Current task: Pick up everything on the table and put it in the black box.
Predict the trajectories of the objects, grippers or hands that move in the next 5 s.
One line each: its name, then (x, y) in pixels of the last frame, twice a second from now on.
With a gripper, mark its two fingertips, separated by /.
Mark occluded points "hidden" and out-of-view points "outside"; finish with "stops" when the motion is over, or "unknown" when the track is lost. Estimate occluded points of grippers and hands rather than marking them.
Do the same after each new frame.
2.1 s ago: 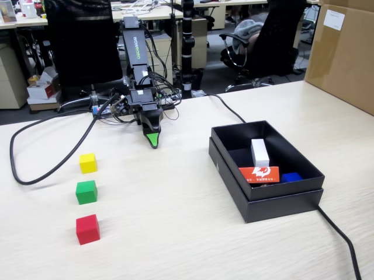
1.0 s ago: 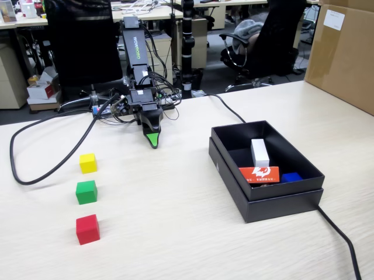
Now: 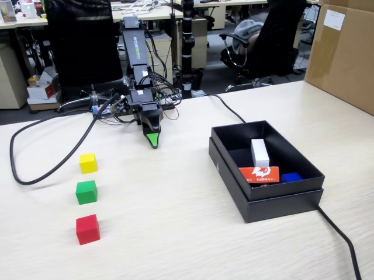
yellow cube: (88, 163) (88, 163) (88, 163) (88, 163) (88, 163) (88, 163) (89, 162) (92, 157) (96, 152) (136, 109) (204, 88)
robot gripper: (157, 146)/(154, 148) (157, 146)/(154, 148) (157, 146)/(154, 148) (152, 136)/(151, 139) (123, 116)/(129, 113) (97, 141)/(106, 131) (77, 162)/(89, 146) (85, 161)/(93, 148) (92, 161)/(98, 150) (136, 118)/(137, 111) (209, 94)/(200, 91)

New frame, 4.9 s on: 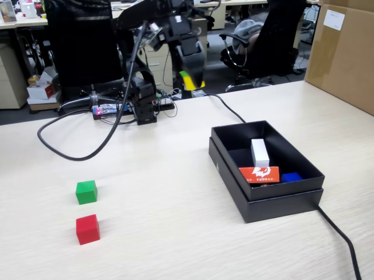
yellow cube: (193, 80) (245, 117) (248, 131) (245, 142) (242, 154) (241, 158) stops
green cube: (87, 192) (87, 192) (87, 192) (87, 192) (87, 192) (87, 192) (87, 192) (87, 192) (88, 188) (153, 135) (197, 131)
robot gripper: (199, 87)/(189, 84) (252, 124)/(241, 118) (256, 137)/(244, 132) (208, 130)/(201, 124) (160, 123)/(159, 116) (107, 161)/(114, 152) (78, 189)/(90, 177) (79, 201)/(89, 185) (85, 200)/(91, 186) (156, 145)/(151, 136) (204, 138)/(194, 129)

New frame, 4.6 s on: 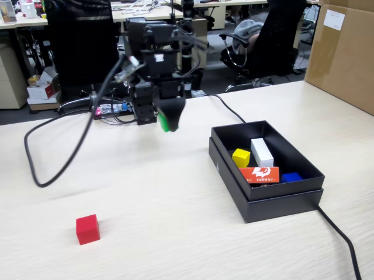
green cube: (169, 122) (205, 133) (240, 143) (243, 144) (246, 145) stops
red cube: (88, 229) (88, 229) (88, 229) (88, 229) (88, 229) (88, 229) (88, 229) (88, 229) (106, 193) (125, 157) (224, 90)
robot gripper: (174, 131)/(165, 123) (212, 139)/(201, 131) (250, 147)/(236, 139) (192, 150)/(186, 141) (135, 153)/(136, 144) (112, 177)/(116, 164) (99, 205)/(104, 189) (85, 233)/(92, 215) (106, 200)/(108, 185) (128, 166)/(124, 156) (234, 93)/(220, 89)

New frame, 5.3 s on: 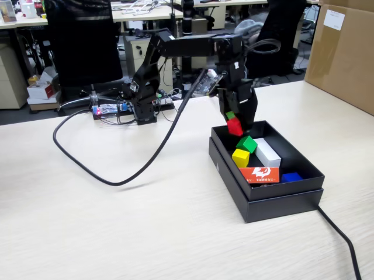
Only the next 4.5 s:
red cube: (237, 127) (230, 153) (229, 157) stops
robot gripper: (246, 133)/(233, 124) (236, 146)/(224, 139) (224, 107)/(208, 112) (200, 117)/(188, 125) (175, 128)/(168, 139) (160, 135)/(156, 147) (159, 139)/(156, 147) (158, 143)/(156, 146) stops

